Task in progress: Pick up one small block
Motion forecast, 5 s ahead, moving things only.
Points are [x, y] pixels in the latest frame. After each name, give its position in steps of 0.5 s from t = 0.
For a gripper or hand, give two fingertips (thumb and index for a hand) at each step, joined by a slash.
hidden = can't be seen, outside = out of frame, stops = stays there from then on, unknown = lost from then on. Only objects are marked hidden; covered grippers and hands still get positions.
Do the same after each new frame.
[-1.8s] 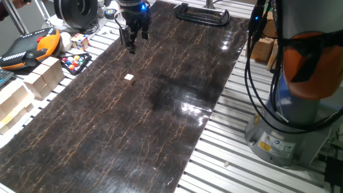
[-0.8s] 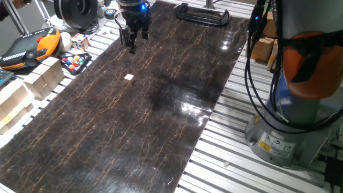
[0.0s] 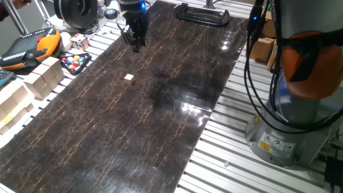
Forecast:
robot gripper: [137, 51]/[142, 45] [138, 50]/[140, 48] [135, 55]/[138, 52] [134, 58]/[136, 55] [132, 61]/[134, 58] [130, 65]/[133, 62] [129, 67]/[131, 64] stops
human hand: [26, 3]/[30, 1] [25, 3]/[30, 2] [24, 4]/[31, 3] [23, 5]/[31, 4] [22, 6]/[31, 5] [22, 8]/[31, 8] [22, 9]/[31, 9] [21, 8]/[31, 7] [22, 5]/[29, 4] [23, 2]/[28, 1] [23, 2]/[29, 1]

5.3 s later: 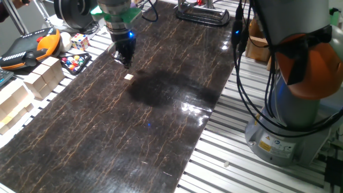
small wooden block: [129, 79] [129, 79] [129, 79] [129, 79] [129, 79] [129, 79] [129, 79] [130, 79] [130, 79] [130, 76] [128, 70]
robot gripper: [126, 68]/[129, 65] [124, 71]/[128, 67] [123, 76]/[130, 67] [122, 79]/[132, 67] [123, 83]/[134, 70] [124, 87]/[134, 74] [125, 86]/[134, 75] [126, 85]/[134, 76] [127, 83]/[133, 76] [127, 80]/[132, 73] [126, 73]/[131, 67]
human hand: [23, 3]/[29, 2] [22, 3]/[31, 2] [22, 4]/[32, 4] [24, 6]/[33, 5] [25, 8]/[34, 8] [25, 9]/[35, 9] [25, 9]/[35, 9] [26, 9]/[36, 9] [26, 8]/[35, 8] [25, 6]/[34, 6] [24, 4]/[33, 4]

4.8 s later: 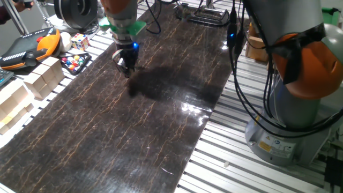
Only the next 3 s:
small wooden block: [129, 73] [127, 64] [126, 59] [128, 55] [129, 52] stops
robot gripper: [127, 77]/[132, 70] [125, 69]/[130, 62] [123, 63]/[130, 56] [124, 59]/[131, 53] [126, 55]/[133, 49] stops

